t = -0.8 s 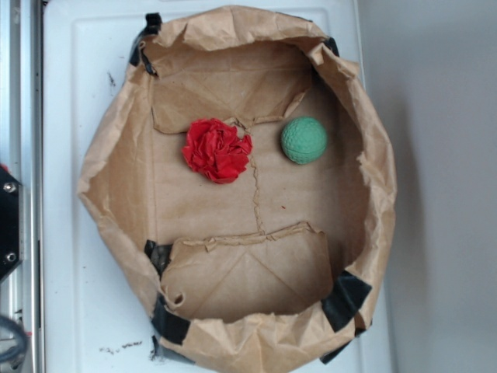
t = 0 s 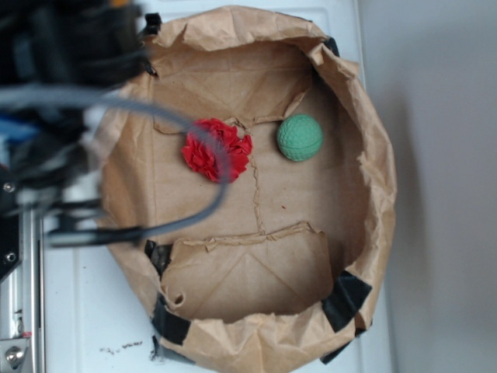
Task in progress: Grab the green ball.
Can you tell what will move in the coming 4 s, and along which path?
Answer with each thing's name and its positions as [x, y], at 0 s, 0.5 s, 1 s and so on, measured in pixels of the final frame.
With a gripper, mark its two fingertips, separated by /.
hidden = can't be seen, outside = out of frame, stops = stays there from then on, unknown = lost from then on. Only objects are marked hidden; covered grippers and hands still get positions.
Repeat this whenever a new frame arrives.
green dimpled ball: [300, 138] [300, 138] [300, 138] [300, 138] [300, 138] [300, 138] [303, 139] [302, 141] [294, 146]
black robot gripper: [97, 183]/[97, 124] [202, 161]/[206, 102] [223, 187]/[225, 129] [239, 201]/[243, 143] [259, 192]/[261, 134] [300, 173]/[294, 115] [311, 173]/[305, 114] [307, 172]/[305, 116] [296, 171]/[300, 122]

